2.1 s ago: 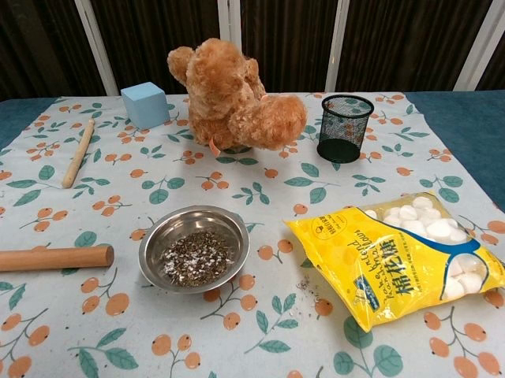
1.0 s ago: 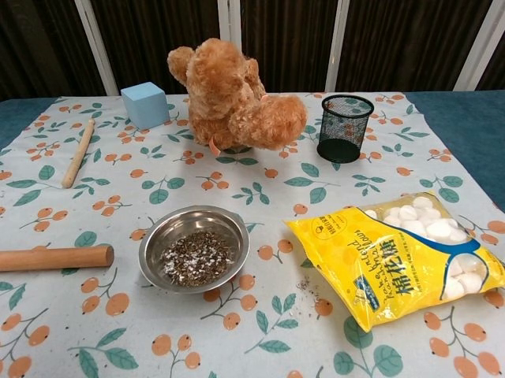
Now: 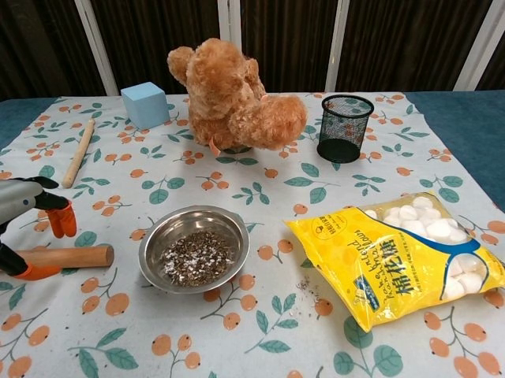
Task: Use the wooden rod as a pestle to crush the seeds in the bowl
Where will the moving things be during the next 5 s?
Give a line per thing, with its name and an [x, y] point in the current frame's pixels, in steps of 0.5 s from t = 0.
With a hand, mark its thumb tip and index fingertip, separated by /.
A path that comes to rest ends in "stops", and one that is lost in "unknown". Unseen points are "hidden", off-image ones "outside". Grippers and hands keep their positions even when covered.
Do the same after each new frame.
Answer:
thick wooden rod: [49, 258] [49, 258] [49, 259] [48, 266] [46, 269] [42, 240] [26, 164] [38, 101] [119, 95] [168, 90] [189, 106]
robot hand with orange fingertips: [58, 269]/[71, 233] [77, 269]/[86, 239] [86, 269]/[93, 243] [89, 270]/[92, 245] [92, 263]/[91, 236] [90, 226]/[85, 199] [65, 143]/[51, 112] [74, 55]/[54, 20] [150, 10]/[132, 0] [192, 7]/[174, 0] [211, 31]/[193, 6]

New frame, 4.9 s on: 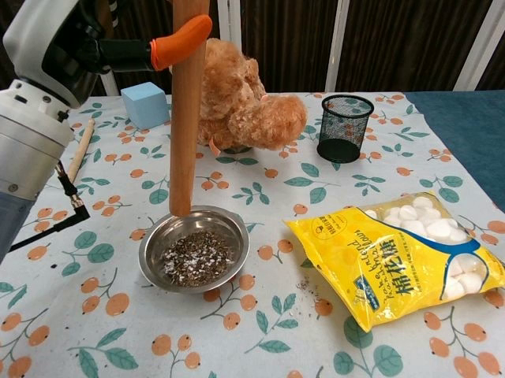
thick wooden rod: [186, 99] [200, 135] [204, 162] [201, 169] [200, 160] [200, 160] [198, 175] [197, 174] [200, 172] [201, 176] [200, 160]
robot hand with orange fingertips: [208, 21]/[189, 0] [223, 71]/[205, 28] [226, 105]/[209, 64] [224, 114]/[208, 74] [223, 102]/[206, 61] [223, 109]/[207, 64] [219, 127]/[204, 83] [217, 125]/[202, 81] [220, 121]/[203, 78] [220, 128]/[204, 84] [219, 109]/[202, 63]

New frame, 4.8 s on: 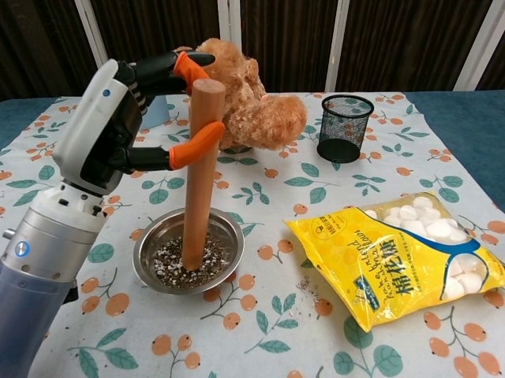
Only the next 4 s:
thick wooden rod: [201, 175] [199, 137] [172, 87] [99, 68] [43, 139] [33, 183] [45, 195] [54, 204] [55, 198]
robot hand with orange fingertips: [220, 127]/[204, 83] [217, 82]/[197, 35] [193, 24]/[174, 0] [131, 29]/[114, 0] [88, 121]/[85, 90] [70, 184]/[73, 158] [75, 203]/[90, 171] [66, 215]/[93, 168] [17, 203]/[47, 120]

